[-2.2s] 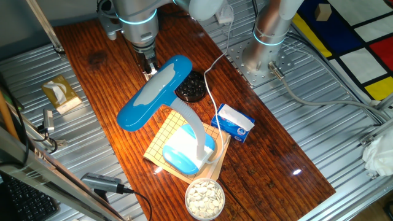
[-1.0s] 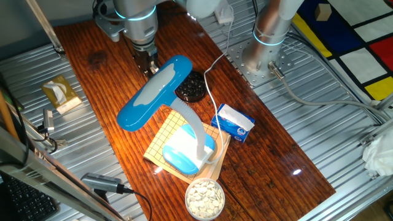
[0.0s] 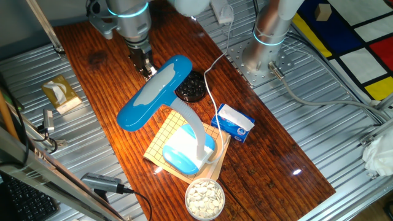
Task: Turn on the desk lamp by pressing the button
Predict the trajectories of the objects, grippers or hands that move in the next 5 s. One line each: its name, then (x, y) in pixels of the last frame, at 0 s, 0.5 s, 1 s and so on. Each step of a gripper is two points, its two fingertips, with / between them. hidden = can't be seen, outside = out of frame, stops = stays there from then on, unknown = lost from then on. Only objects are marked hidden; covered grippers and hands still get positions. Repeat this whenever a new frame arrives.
gripper: (149, 81)/(149, 81) (141, 77)/(141, 77) (135, 77)/(135, 77) (134, 85)/(134, 85) (138, 94)/(138, 94) (140, 100)/(140, 100) (147, 106)/(147, 106) (150, 109)/(150, 109) (150, 111)/(150, 111) stops

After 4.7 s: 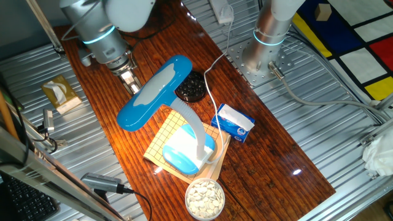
gripper: (151, 112)/(151, 112) (151, 112)/(151, 112) (151, 112)/(151, 112) (151, 112)/(151, 112) (151, 112)/(151, 112) (152, 111)/(152, 111) (155, 113)/(155, 113) (160, 119)/(160, 119) (165, 125)/(165, 125) (167, 129)/(167, 129) (167, 129)/(167, 129)

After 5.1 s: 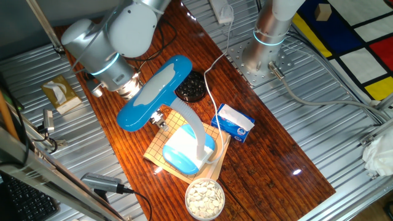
gripper: (167, 129)/(167, 129) (167, 129)/(167, 129) (167, 130)/(167, 130) (167, 130)/(167, 130) (167, 130)/(167, 130) (166, 129)/(166, 129) (167, 129)/(167, 129) (168, 134)/(168, 134) (170, 135)/(170, 135) (174, 133)/(174, 133) (175, 134)/(175, 134)

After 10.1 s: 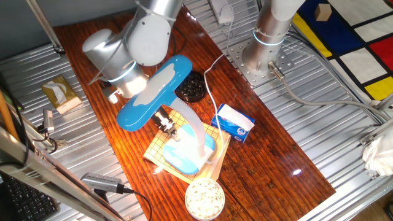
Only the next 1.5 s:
gripper: (177, 138)/(177, 138) (174, 133)/(174, 133) (165, 127)/(165, 127) (159, 122)/(159, 122)

